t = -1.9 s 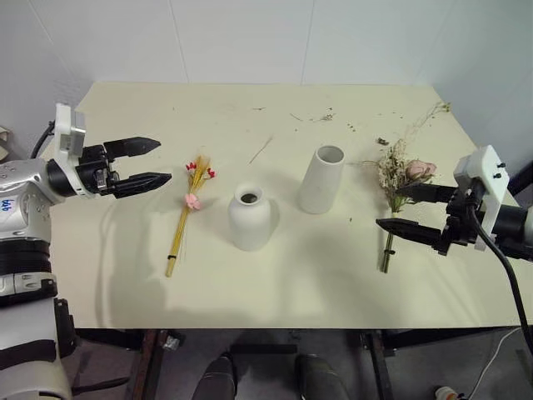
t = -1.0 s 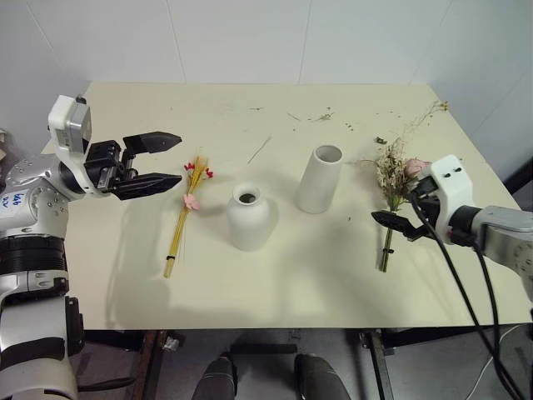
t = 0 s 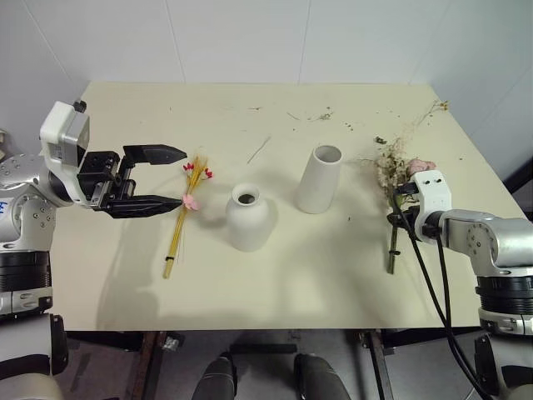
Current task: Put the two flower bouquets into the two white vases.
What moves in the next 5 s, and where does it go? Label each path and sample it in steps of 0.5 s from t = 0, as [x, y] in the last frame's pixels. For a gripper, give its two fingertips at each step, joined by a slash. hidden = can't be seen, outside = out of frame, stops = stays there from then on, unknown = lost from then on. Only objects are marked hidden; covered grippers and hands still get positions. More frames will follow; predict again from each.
pink rose bouquet: [399, 193] [394, 107] [390, 21] [358, 31] [338, 59] [335, 77] [356, 81] [370, 85] [376, 85] stops
left gripper: [187, 155]/[182, 202] [192, 154]/[187, 201] [196, 152]/[191, 200] [189, 153]/[184, 201] [171, 146]/[170, 194] [156, 131]/[159, 171] [155, 121]/[159, 157] [172, 123]/[180, 154] [166, 140]/[190, 157] [183, 191]/[200, 197] [177, 211]/[190, 214]
right gripper: [398, 217]/[387, 218] [392, 135]/[382, 137] [386, 53]/[377, 56] [351, 63]/[343, 65] [329, 95]/[321, 98] [328, 111]/[320, 113] [358, 115]/[327, 126] [371, 138]/[340, 170] [355, 172]/[335, 209] [363, 177]/[347, 215] [366, 174]/[350, 212]

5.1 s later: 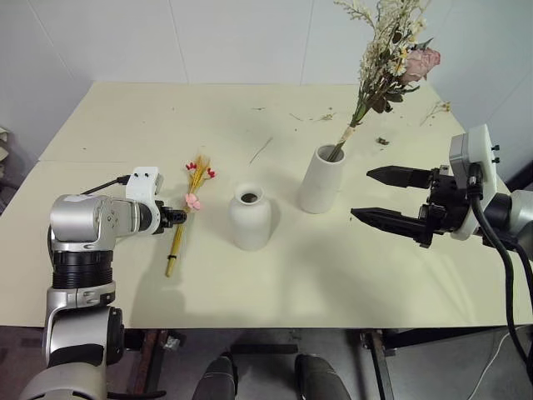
yellow wheat bouquet with red and pink flowers: [188, 208] [184, 208] [194, 202] [192, 205] [196, 204] [194, 186] [201, 109] [216, 37] [237, 58] [257, 79] [265, 95]
left gripper: [175, 214]/[187, 217] [178, 215]/[182, 217] [185, 208]/[189, 209] [181, 211]/[197, 214] [183, 212]/[201, 215] [186, 195]/[190, 197] [196, 125]/[201, 127] [214, 62]/[219, 65] [234, 86]/[239, 89] [255, 110]/[259, 113] [261, 126]/[265, 129]
right gripper: [366, 173]/[351, 211] [367, 173]/[351, 209] [367, 173]/[351, 209] [368, 173]/[351, 209] [369, 173]/[351, 208] [368, 177]/[351, 212] [367, 185]/[349, 219] [369, 187]/[349, 221] stops

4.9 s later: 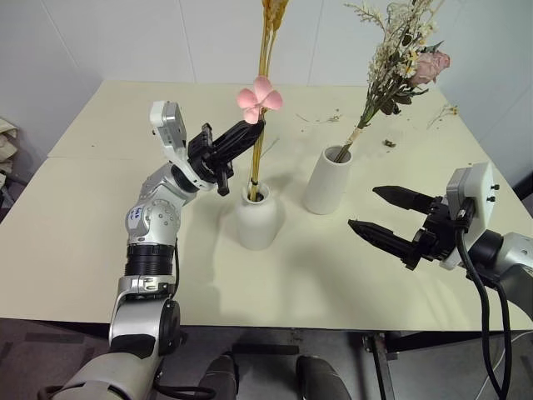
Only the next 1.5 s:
yellow wheat bouquet with red and pink flowers: [263, 92] [270, 108] [281, 139] [285, 139]
left gripper: [261, 119]/[265, 123] [260, 152]/[264, 156] [256, 157]/[260, 172] [208, 146]/[216, 177]
right gripper: [372, 189]/[348, 222] [372, 188]/[348, 220] [375, 182]/[350, 215] [401, 185]/[377, 217]

